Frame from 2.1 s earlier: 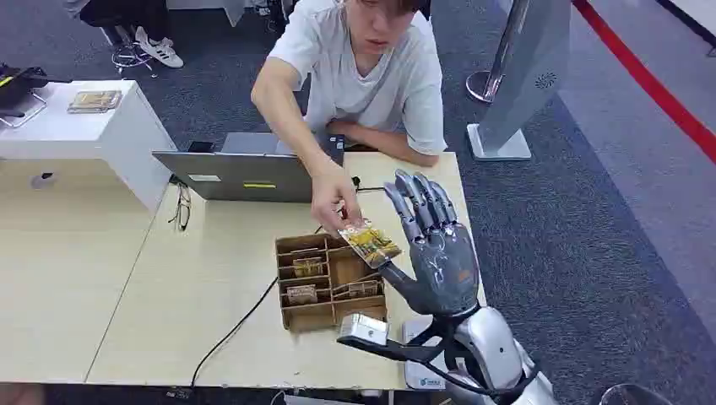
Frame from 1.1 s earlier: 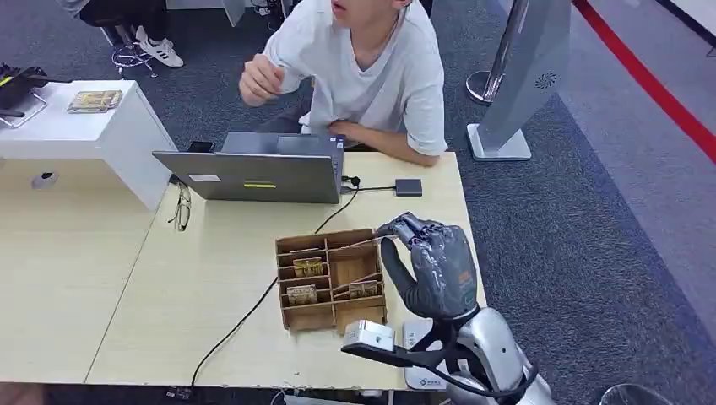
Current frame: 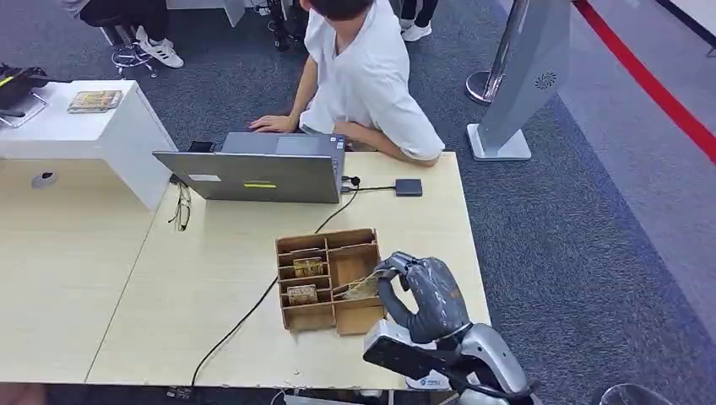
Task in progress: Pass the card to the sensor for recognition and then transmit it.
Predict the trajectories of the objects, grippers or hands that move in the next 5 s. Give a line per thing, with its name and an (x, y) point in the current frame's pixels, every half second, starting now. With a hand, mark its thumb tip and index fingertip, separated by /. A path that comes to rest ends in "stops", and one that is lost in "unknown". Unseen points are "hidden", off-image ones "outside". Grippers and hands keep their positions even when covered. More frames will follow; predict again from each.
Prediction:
yellow picture card: (362, 285) (381, 308) (394, 315) (402, 320) (408, 322) (417, 323) (421, 324) (421, 325) (420, 332) stops
white card reader: (426, 354) (426, 354) (426, 354) (426, 354) (426, 354) (426, 354) (426, 354) (426, 354) (429, 362) (429, 368) (428, 369)
grey robot hand: (383, 280)/(375, 272) (397, 302)/(388, 295) (407, 311)/(399, 303) (414, 316)/(407, 308) (423, 318)/(415, 310) (433, 318)/(424, 309) (436, 320)/(428, 310) (437, 320)/(428, 310) (437, 327)/(428, 317) stops
human hand on the left: (270, 129)/(249, 126) (271, 129)/(252, 125) (271, 126)/(254, 117) (274, 121)/(262, 105) (279, 114)/(271, 97) (273, 123)/(261, 109) (271, 131)/(252, 128) (272, 131)/(252, 127) (275, 120)/(263, 106) (286, 108)/(281, 91) (285, 113)/(276, 99)

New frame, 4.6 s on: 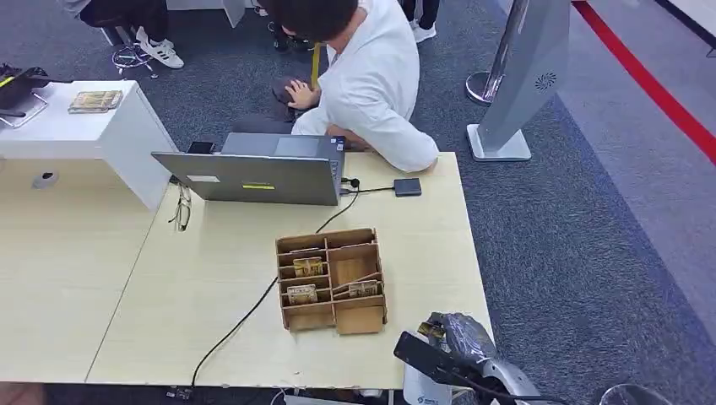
yellow picture card: (418, 338) (418, 337) (417, 335) (415, 334) (413, 331) (411, 327) (408, 325) (405, 324) (403, 322) stops
grey robot hand: (435, 333)/(427, 323) (434, 332)/(427, 322) (433, 330)/(426, 320) (432, 328)/(424, 318) (430, 326)/(422, 317) (427, 323)/(419, 314) (424, 321)/(417, 312) (421, 320)/(414, 310) (419, 318)/(412, 308) (418, 315)/(411, 305) (417, 313)/(410, 302)
human hand on the left: (289, 105)/(285, 88) (283, 116)/(274, 102) (278, 126)/(263, 115) (274, 132)/(255, 125) (274, 133)/(254, 129) (277, 133)/(257, 126) (275, 133)/(255, 125) (273, 133)/(254, 125) (273, 132)/(254, 125) (274, 133)/(254, 126) (253, 120)/(242, 117)
human hand on the right: (331, 128)/(328, 136) (335, 127)/(331, 136) (339, 126)/(335, 136) (342, 126)/(337, 137) (343, 126)/(339, 138) stops

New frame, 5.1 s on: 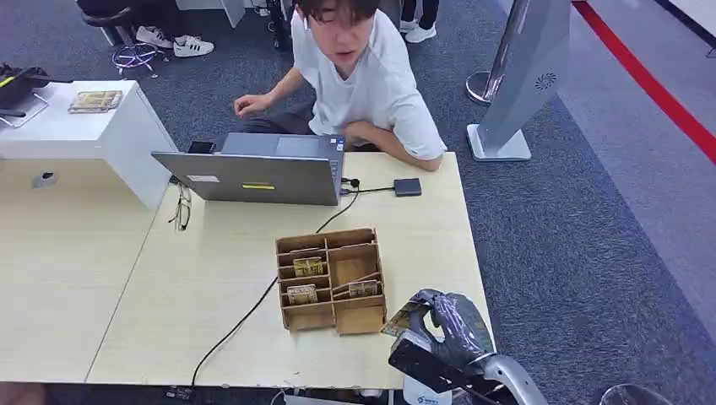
yellow picture card: (401, 318) (399, 317) (399, 316) (397, 314) (396, 312) (394, 309) (392, 307) (376, 293) (355, 273) (322, 237) (278, 188)
grey robot hand: (416, 312)/(409, 302) (415, 310)/(407, 301) (414, 309)/(406, 299) (413, 308)/(405, 298) (412, 306)/(404, 296) (409, 303)/(402, 293) (408, 301)/(400, 291) (391, 287)/(383, 277) (369, 265)/(364, 255) (360, 255)/(363, 232) (357, 252)/(372, 207)
human hand on the left: (243, 113)/(236, 113) (281, 82)/(279, 94) (328, 108)/(324, 128) (348, 164)/(345, 182) (344, 195)/(353, 238) (343, 196)/(350, 254) (345, 195)/(349, 259) (345, 195)/(345, 262) (348, 217)/(330, 272) (327, 210)/(299, 246) (289, 177)/(260, 191)

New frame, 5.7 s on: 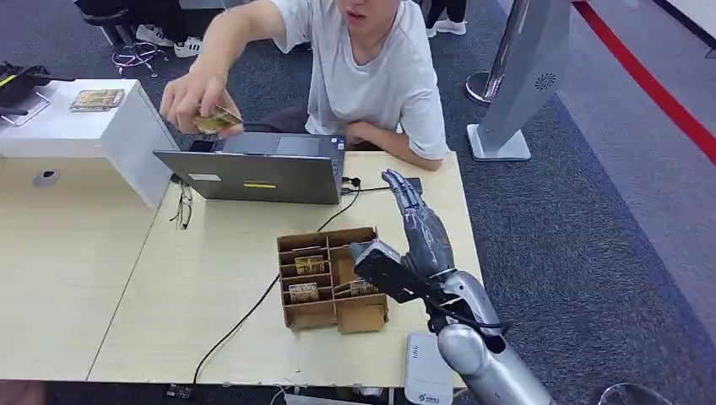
yellow picture card: (217, 120) (154, 53) (271, 87) (295, 107) (320, 127) (324, 132) hidden hidden hidden hidden hidden
grey robot hand: (354, 247)/(384, 173) (370, 245)/(386, 180) (354, 275)/(383, 195) (353, 274)/(377, 195) (351, 272)/(371, 196) (356, 273)/(368, 200) (362, 274)/(360, 206) (358, 279)/(351, 215) (351, 285)/(341, 224) (346, 288)/(335, 228) (346, 288)/(337, 229)
human hand on the left: (235, 130)/(206, 115) (170, 63)/(133, 59) (276, 84)/(263, 104) (298, 104)/(287, 119) (319, 124)/(312, 134) (323, 129)/(317, 138) outside outside outside outside outside
human hand on the right: (349, 126)/(345, 140) (349, 126)/(345, 140) (347, 125)/(342, 139) (346, 125)/(341, 138) (345, 125)/(339, 137) (349, 127)/(346, 141) (352, 132)/(348, 145) (337, 132)/(329, 140) (326, 126)/(317, 133) (335, 124)/(328, 134) (340, 120)/(333, 132)

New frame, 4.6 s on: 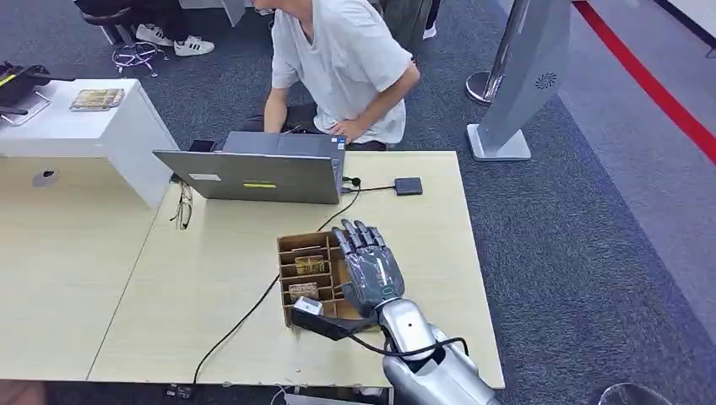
yellow picture card: hidden hidden (302, 133) (301, 133) (301, 132) (308, 134) (312, 135) (310, 135) (307, 135) (308, 132) (318, 131)
grey robot hand: (345, 289)/(333, 228) (347, 288)/(338, 229) (343, 285)/(337, 224) (347, 270)/(340, 209) (351, 258)/(343, 199) (353, 257)/(344, 208) (356, 255)/(347, 212) (358, 257)/(350, 216) (360, 255)/(353, 222) (361, 246)/(358, 235) (353, 239)/(349, 230)
human hand on the right: (337, 123)/(330, 134) (341, 120)/(333, 132) (347, 113)/(342, 125) stops

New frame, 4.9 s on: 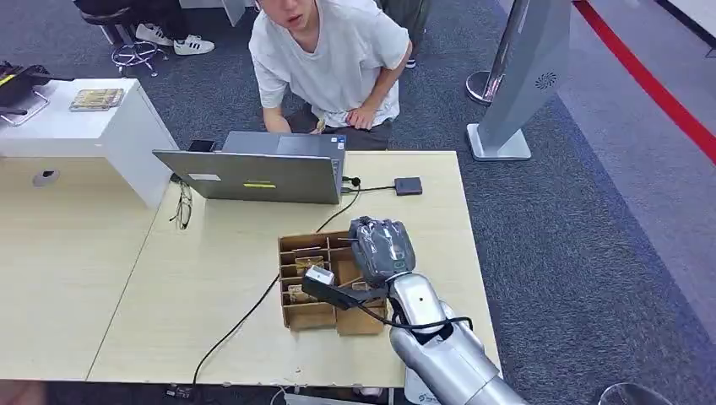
yellow picture card: (356, 238) (332, 222) (313, 232) (312, 254) (324, 262) (328, 257) (334, 238) (338, 214) (342, 197) (351, 194) (332, 133)
grey robot hand: (357, 243)/(352, 233) (338, 225)/(333, 218) (329, 234)/(323, 227) (342, 255)/(339, 248) (356, 261)/(353, 253) (359, 256)/(356, 249) (360, 239)/(356, 232) (358, 217)/(355, 210) (358, 200)/(355, 192) (360, 201)/(359, 192) (348, 224)/(366, 144)
human hand on the right: (351, 111)/(347, 123) (351, 111)/(347, 123) (345, 110)/(345, 123) (329, 96)/(318, 121) (338, 134)/(322, 160) (337, 173)/(340, 191) (337, 175)/(334, 196) (336, 173)/(322, 202) (330, 179)/(315, 200) (346, 190)/(328, 192) (335, 135)/(321, 136)

